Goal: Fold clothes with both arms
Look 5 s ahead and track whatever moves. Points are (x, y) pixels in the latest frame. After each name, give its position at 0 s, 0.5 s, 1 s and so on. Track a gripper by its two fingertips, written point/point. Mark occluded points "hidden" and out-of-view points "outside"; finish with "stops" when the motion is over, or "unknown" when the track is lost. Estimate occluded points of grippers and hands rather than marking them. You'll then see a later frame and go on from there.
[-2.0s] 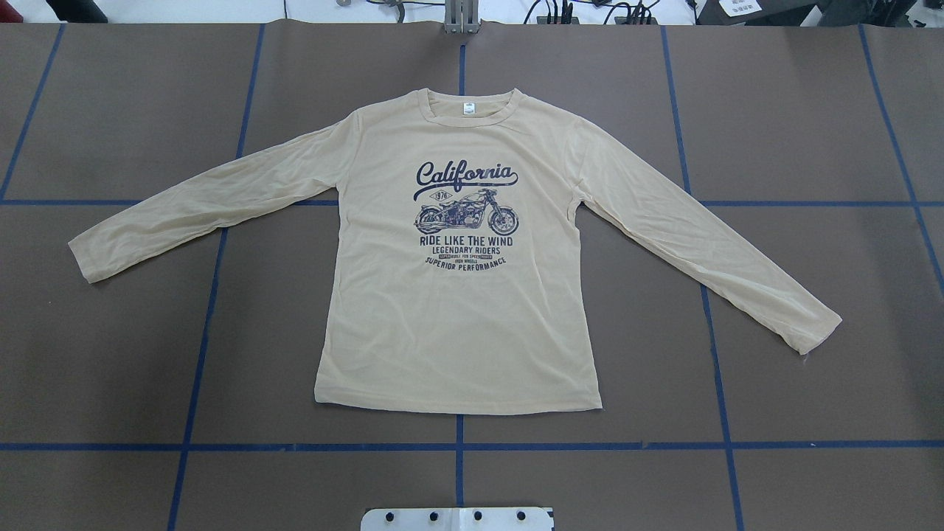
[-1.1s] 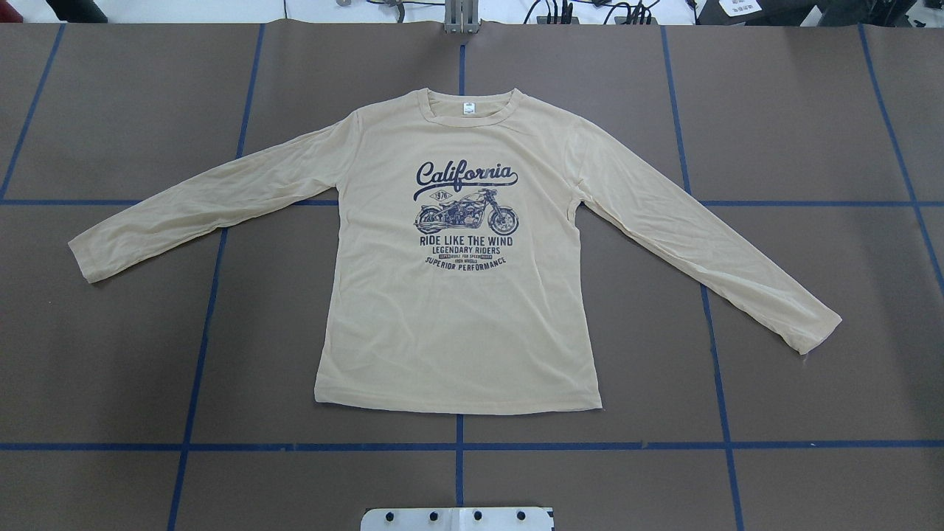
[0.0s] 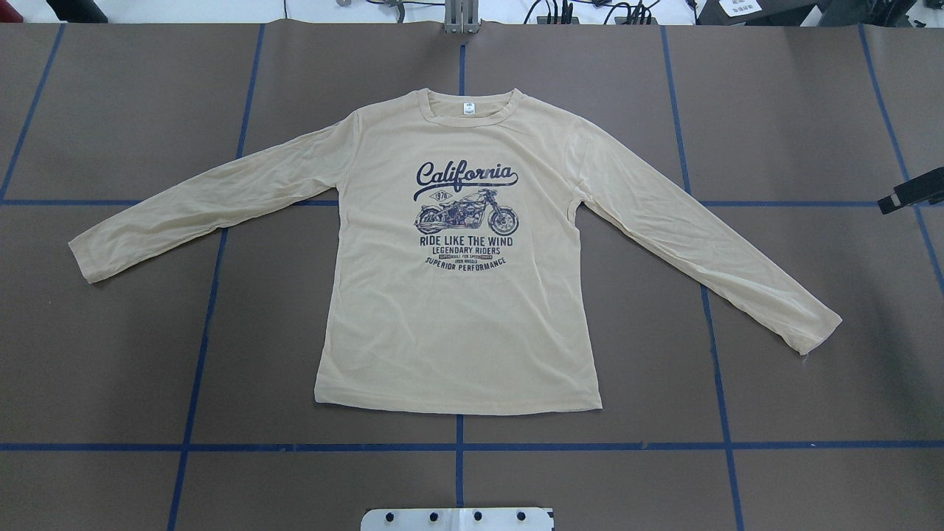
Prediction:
cream long-sleeve printed shirt: (457, 248) (457, 248) (457, 248) (457, 248) (457, 248) (457, 248) (457, 248) (457, 248) (451, 246) (440, 243) (430, 239)
robot's right gripper: (881, 210)/(925, 201) (835, 264)/(879, 258) (805, 308)/(851, 301) (799, 323)/(846, 315) (806, 329)/(845, 322) (807, 330)/(829, 326) (812, 323)/(813, 323) (808, 316)/(808, 316) (737, 253)/(737, 253) (599, 146)/(599, 146) (448, 60)/(449, 61)

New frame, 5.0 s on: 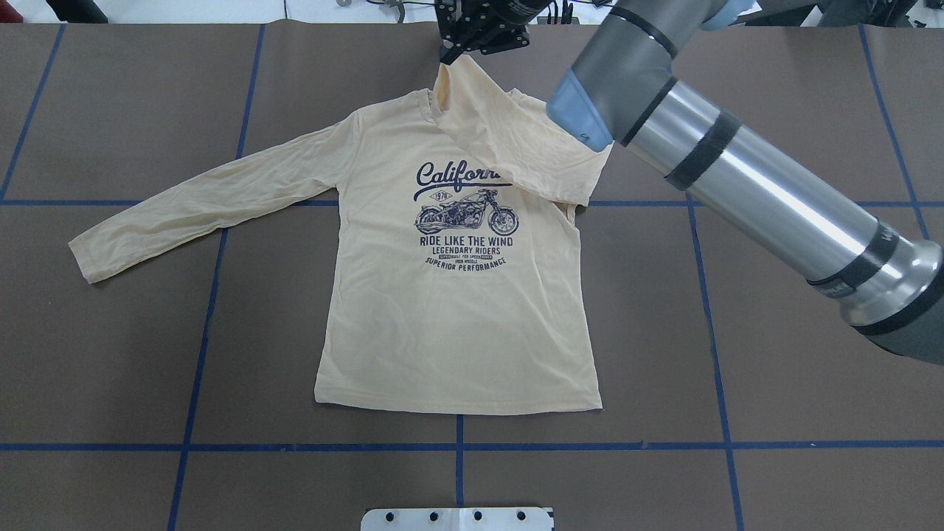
robot's left gripper: outside outside outside outside outside outside outside/(48, 169) (32, 216)/(87, 206) (47, 238)/(101, 231) (60, 255)/(113, 249) (66, 263)/(113, 258)
robot's right gripper: (445, 60)/(446, 60) (395, 103)/(395, 103) (378, 140)/(379, 140) (355, 129)/(364, 131) (334, 115)/(382, 127) (394, 124)/(451, 136) (510, 159)/(568, 159) (607, 188)/(668, 181) (621, 197)/(683, 189) stops

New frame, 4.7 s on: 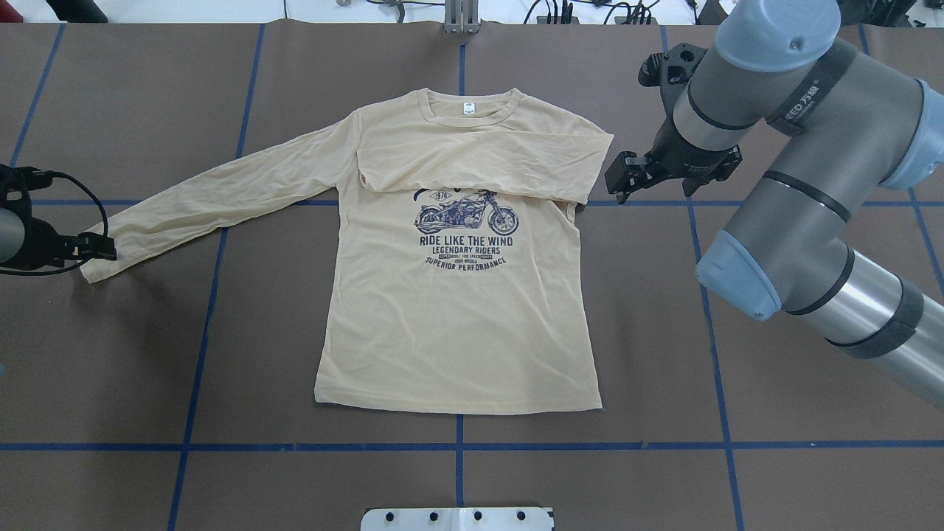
cream long-sleeve printed shirt: (428, 243) (428, 243) (429, 243) (430, 243) (434, 243) (444, 243) (454, 245) (459, 248) stops
robot's left gripper: (62, 261)/(113, 256) (72, 264)/(110, 260) (87, 262)/(102, 261) (104, 257)/(105, 257) (141, 232)/(142, 232) (231, 146)/(232, 146) (319, 97)/(320, 97) (444, 107)/(445, 106) (479, 144)/(481, 143) (508, 190)/(509, 189) (534, 224)/(536, 223)
robot's right gripper: (621, 199)/(682, 191) (621, 202)/(682, 195) (622, 201)/(683, 195) (636, 200)/(697, 194) (701, 230)/(762, 220) (773, 262)/(833, 245) (784, 267)/(844, 250) stops

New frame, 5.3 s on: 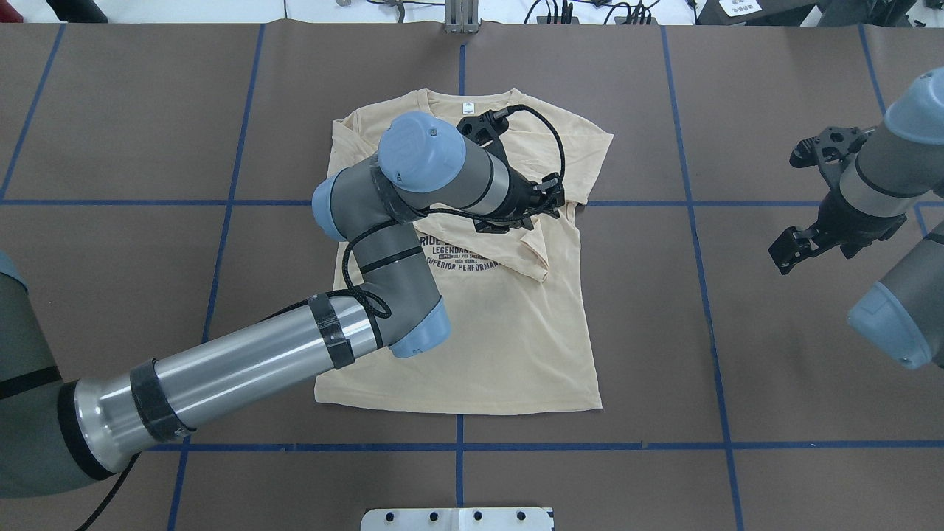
robot's left gripper: (534, 222)/(553, 213) (516, 221)/(566, 201) (466, 233)/(516, 213) (379, 257)/(434, 241) (329, 269)/(387, 255) stops
robot's right gripper: (783, 269)/(842, 254) (755, 264)/(812, 250) (676, 262)/(731, 255) (617, 310)/(671, 304) (564, 364)/(620, 362) (556, 386)/(612, 384) (561, 389)/(614, 387) (568, 390)/(614, 389) (572, 393)/(606, 391) (588, 393)/(588, 393) (588, 390)/(588, 390)

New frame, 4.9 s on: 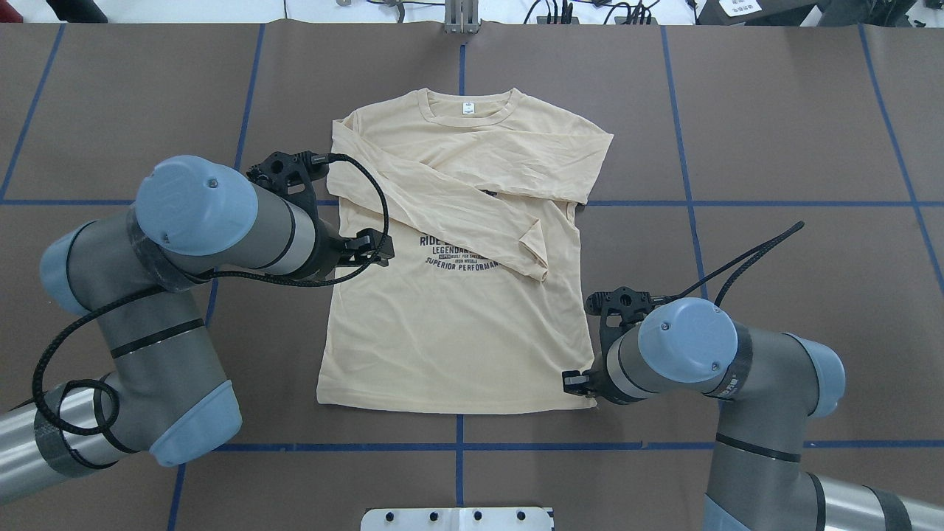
cream long-sleeve printed shirt: (463, 252) (463, 252) (463, 252) (463, 252) (463, 252) (464, 252) (464, 252) (469, 271) (479, 308) (481, 305) (478, 274)
robot's left gripper: (326, 272)/(383, 259) (312, 289)/(369, 276) (302, 347)/(360, 338) (308, 389)/(355, 384) (321, 394)/(349, 391) (337, 393)/(339, 393) (331, 395)/(332, 395) (338, 414)/(339, 414) (343, 468)/(344, 468) (334, 464)/(335, 464) (326, 322)/(328, 322)
robot's right gripper: (589, 391)/(589, 391) (583, 387)/(583, 387) (578, 384)/(578, 384) (577, 382)/(578, 382) (576, 379)/(577, 379) (579, 375)/(579, 375) (586, 372)/(587, 372) (611, 389)/(611, 389) (643, 436)/(644, 436) (648, 394)/(649, 394) (626, 280)/(626, 280)

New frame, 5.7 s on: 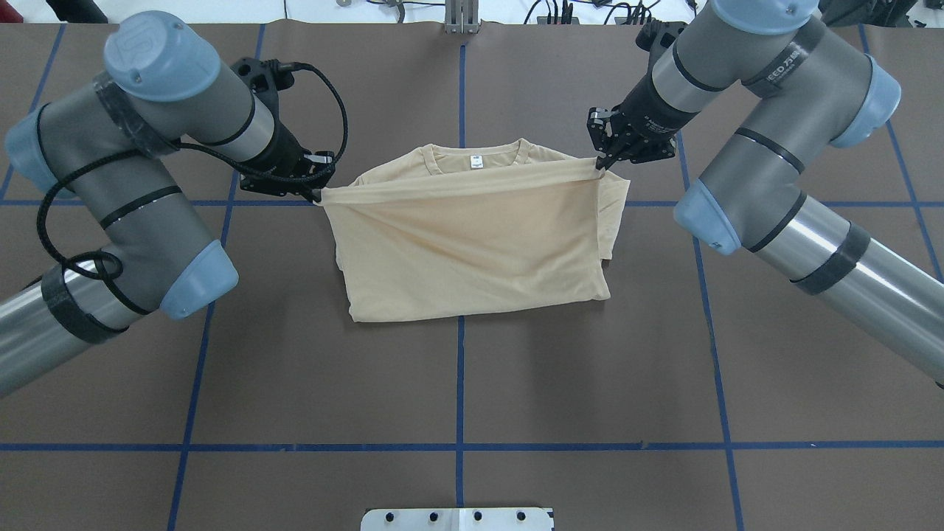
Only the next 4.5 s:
robot's left gripper: (317, 198)/(318, 198) (332, 160)/(333, 160) (341, 176)/(342, 176) (356, 194)/(357, 194) (354, 198)/(355, 197) (351, 191)/(352, 190) (348, 181)/(349, 180) (355, 176)/(356, 175) (350, 171)/(364, 167) (313, 149)/(359, 132)
robot's right gripper: (600, 165)/(600, 165) (602, 151)/(602, 151) (590, 145)/(591, 145) (585, 159)/(586, 159) (589, 163)/(589, 163) (599, 158)/(600, 158) (599, 157)/(599, 157) (595, 156)/(595, 156) (585, 150)/(603, 155) (585, 151)/(632, 164)

